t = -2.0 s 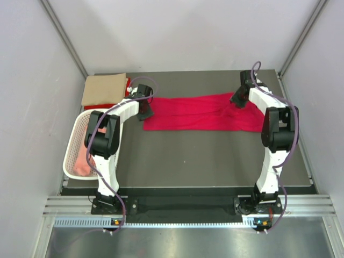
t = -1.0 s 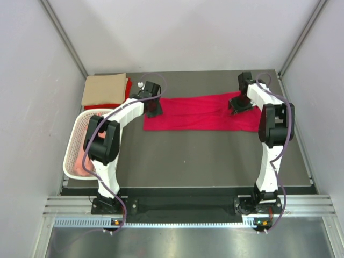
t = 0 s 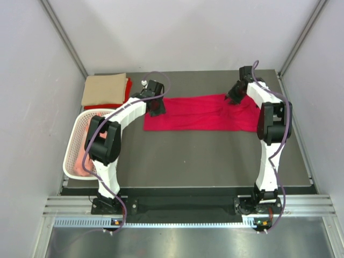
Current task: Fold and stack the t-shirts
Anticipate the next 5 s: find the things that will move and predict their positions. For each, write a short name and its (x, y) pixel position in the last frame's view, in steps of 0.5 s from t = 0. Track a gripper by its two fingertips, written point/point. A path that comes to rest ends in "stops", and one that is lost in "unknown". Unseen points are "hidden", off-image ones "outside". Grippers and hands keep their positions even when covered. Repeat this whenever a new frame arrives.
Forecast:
robot's right gripper: (225, 101)/(228, 103) (228, 105)/(231, 107) (225, 104)/(228, 106) (217, 99)/(220, 101) (225, 103)/(226, 104) (227, 100)/(230, 102) (227, 102)/(230, 105) (223, 106)/(226, 108) (225, 108)/(225, 108) (220, 105)/(220, 105) (223, 107)/(228, 110)

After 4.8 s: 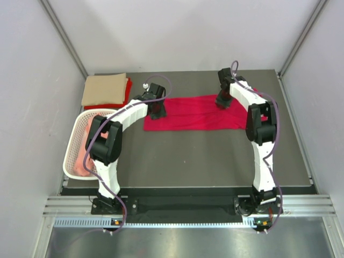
robot's left gripper: (159, 118)/(164, 117) (155, 129)/(160, 128) (145, 132)/(151, 130) (142, 133)/(147, 131) (141, 131)/(146, 129) (142, 120)/(149, 117) (144, 127)/(150, 125) (144, 127)/(150, 124) (143, 132)/(148, 131) stops
robot's right gripper: (219, 107)/(221, 108) (260, 120)/(264, 124) (261, 125)/(265, 130) (264, 129)/(266, 131) (268, 131)/(268, 131) (265, 124)/(270, 127) (259, 126)/(261, 128) (258, 115)/(262, 119) (252, 118)/(256, 121) (253, 118)/(258, 123) (253, 121)/(257, 126)

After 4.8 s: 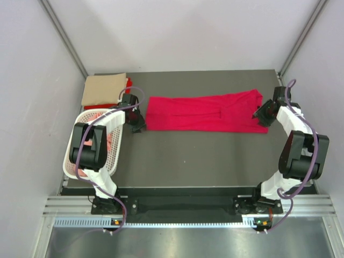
crimson t-shirt: (210, 113) (210, 113) (210, 113) (211, 113) (213, 111) (216, 108) (218, 106) (219, 106) (219, 106) (216, 111) (213, 113)
robot's left gripper: (142, 131)/(147, 129) (145, 131)/(147, 130) (146, 134)/(146, 134) (145, 135)/(145, 135) (146, 123)/(150, 121) (156, 130)/(160, 128) (162, 133)/(165, 131) (164, 133)/(164, 133) (166, 137)/(166, 137) (167, 148)/(167, 148) (161, 147)/(166, 145)
robot's right gripper: (253, 119)/(257, 123) (253, 123)/(257, 127) (254, 115)/(258, 121) (247, 113)/(251, 118) (249, 109)/(253, 114) (252, 99)/(256, 104) (251, 95)/(256, 100) (250, 95)/(255, 99) (248, 97)/(256, 102) (250, 98)/(259, 105) (249, 105)/(259, 113)

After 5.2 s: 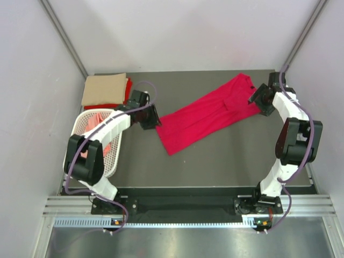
robot's left gripper: (157, 128)/(162, 126) (149, 118)/(155, 116) (152, 118)/(158, 117) (153, 119)/(157, 119) (155, 120)/(155, 120) (153, 127)/(153, 127) (153, 132)/(153, 132) stops
robot's right gripper: (250, 105)/(260, 113) (252, 103)/(260, 111) (257, 105)/(265, 113) (263, 105)/(267, 111) (264, 106)/(264, 107) (257, 97)/(257, 97) (249, 89)/(252, 92) (248, 112)/(253, 118) (203, 142)/(210, 147) (184, 150)/(191, 155) (180, 156)/(186, 159)

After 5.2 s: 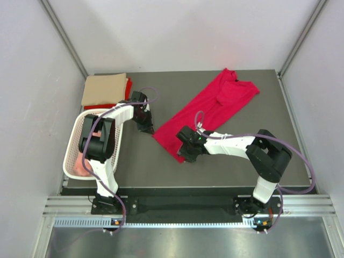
crimson t-shirt: (206, 113) (206, 116) (205, 123) (205, 127) stops
robot's left gripper: (154, 134)/(154, 134) (155, 140)/(155, 140) (160, 159)/(160, 159) (160, 166)/(164, 165) (167, 156)/(171, 156) (189, 159)/(191, 159) (196, 174)/(198, 174) (197, 177)/(199, 177) (200, 173)/(202, 174) (196, 162)/(199, 162) (182, 158)/(184, 158)
robot's right gripper: (180, 155)/(185, 158) (187, 159)/(187, 159) (201, 172)/(201, 172) (207, 180)/(207, 181) (212, 172)/(218, 175) (235, 107)/(241, 111) (225, 92)/(229, 95) (227, 88)/(230, 91) (227, 84)/(230, 88) (234, 80)/(238, 83) (237, 87)/(240, 90)

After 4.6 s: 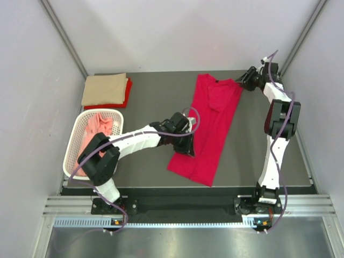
crimson t-shirt: (207, 128) (207, 128) (207, 128) (207, 128) (207, 128) (207, 128) (207, 129) (207, 129) (207, 128) (210, 120) (212, 113)
robot's left gripper: (192, 156)/(195, 157) (176, 158)/(179, 158) (163, 158)/(167, 157) (165, 161)/(170, 159) (164, 168)/(169, 167) (167, 168)/(170, 167) (170, 170)/(171, 169) (167, 171)/(167, 171) (169, 169)/(169, 169) (181, 148)/(181, 148) (189, 117)/(189, 117)
robot's right gripper: (235, 82)/(239, 85) (238, 86)/(242, 90) (240, 86)/(245, 91) (222, 120)/(228, 124) (213, 170)/(219, 173) (207, 177)/(214, 180) (208, 180)/(212, 182) (211, 182)/(211, 182) (210, 179)/(210, 179) (219, 157)/(219, 157) (227, 133)/(227, 133)

